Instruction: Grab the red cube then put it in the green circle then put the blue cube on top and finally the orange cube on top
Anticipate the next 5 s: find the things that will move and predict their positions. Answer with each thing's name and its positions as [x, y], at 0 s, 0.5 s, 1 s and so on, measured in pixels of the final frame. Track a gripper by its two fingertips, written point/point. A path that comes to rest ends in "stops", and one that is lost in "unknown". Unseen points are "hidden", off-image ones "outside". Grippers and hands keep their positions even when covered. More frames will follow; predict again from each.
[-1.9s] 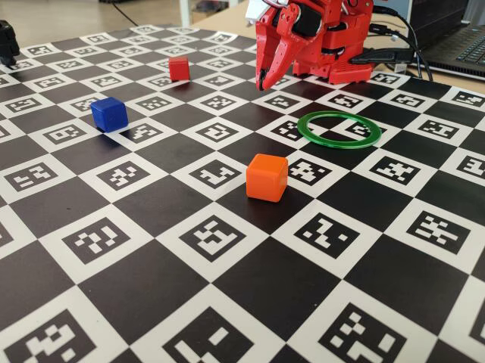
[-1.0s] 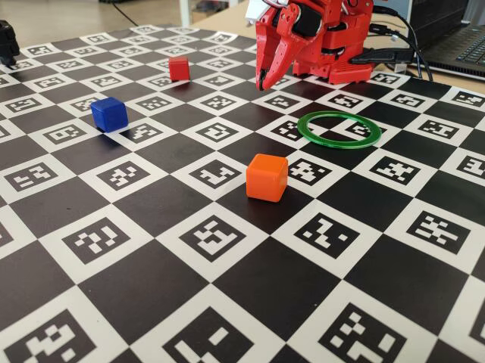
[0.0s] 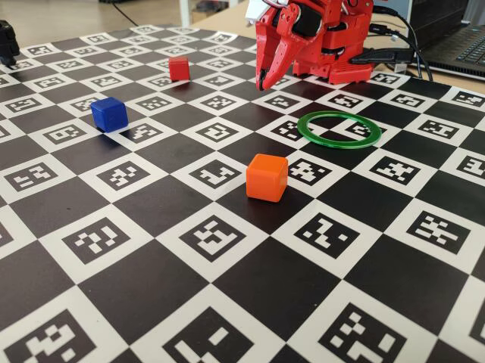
red robot gripper: [264, 89]/[259, 89] [264, 89]/[260, 89] [265, 90]/[260, 90] [266, 90]/[261, 90] [260, 21]/[256, 21] outside outside outside outside [152, 62]/[199, 64] [154, 72]/[196, 74]

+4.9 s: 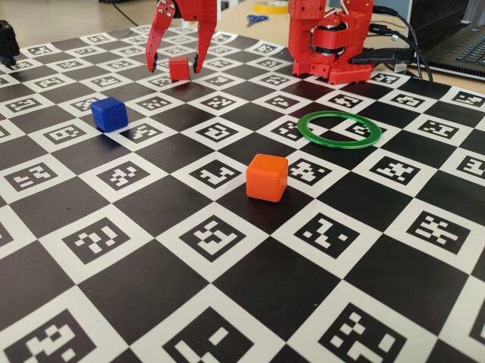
red cube: [179, 69] [180, 69] [183, 69] [192, 49] [202, 30] [280, 28] [346, 37] [356, 79] [348, 94] [339, 110] [336, 116]
red robot gripper: [151, 72]/[196, 73] [166, 75]/[196, 74] [169, 75]/[196, 74] [177, 57]/[206, 55] [185, 40]/[217, 36] [264, 41]/[292, 32] [331, 52]/[354, 38] [343, 92]/[362, 80] [335, 108]/[355, 95] [328, 124]/[348, 110] [326, 128]/[347, 113]

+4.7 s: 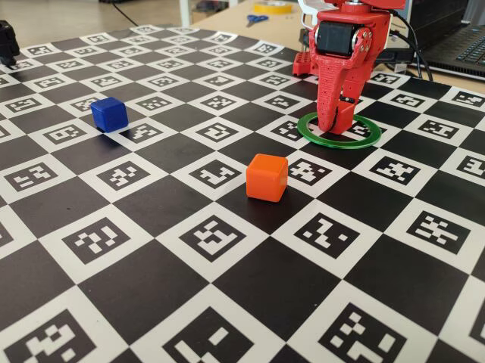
red robot gripper: [325, 131]/[346, 116] [327, 127]/[348, 111] [329, 123]/[350, 107] [330, 119]/[352, 104] outside outside outside outside [66, 107]/[126, 96] [76, 131]/[131, 116] [83, 132]/[132, 118]

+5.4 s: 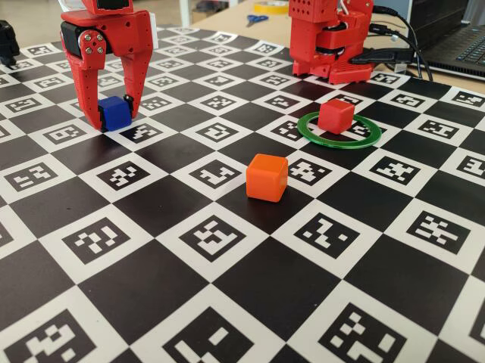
blue cube: [114, 113] [115, 104] [125, 64] hidden hidden [324, 20] [329, 39] [336, 61] [342, 84] [345, 92] [345, 92]
red robot gripper: [100, 129]/[132, 117] [100, 119]/[134, 109] [107, 79]/[144, 71] outside outside [308, 35]/[336, 23] [315, 53]/[340, 41] [323, 76]/[346, 63] [331, 99]/[352, 85] [336, 107]/[355, 92] [336, 107]/[355, 92]

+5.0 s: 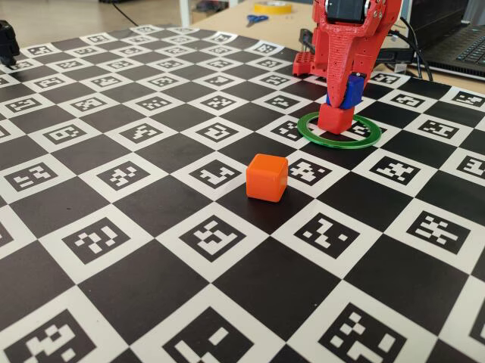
orange cube: [267, 178] [267, 178] [267, 178] [267, 178] [267, 178] [267, 178] [267, 178] [267, 178] [267, 178] [268, 175] [284, 84]
red robot gripper: [336, 107]/[355, 92] [329, 95]/[357, 78] outside outside outside [287, 156]/[311, 123] [265, 184]/[291, 147] [249, 204]/[275, 166] [255, 195]/[275, 167] [257, 190]/[277, 164] [273, 92]/[294, 73]

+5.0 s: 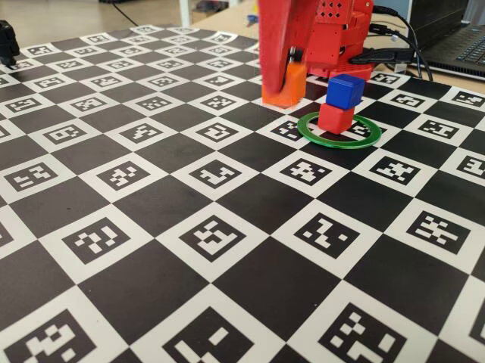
orange cube: [284, 84] hidden hidden [336, 22] [339, 30] [344, 43] [349, 56] [349, 62] [349, 65] stops
red robot gripper: [273, 92]/[294, 73] outside outside [322, 26]/[344, 13] [326, 34]/[347, 21] [332, 48]/[353, 34] [339, 62]/[358, 48] [340, 67]/[358, 53] [340, 71]/[359, 56] stops

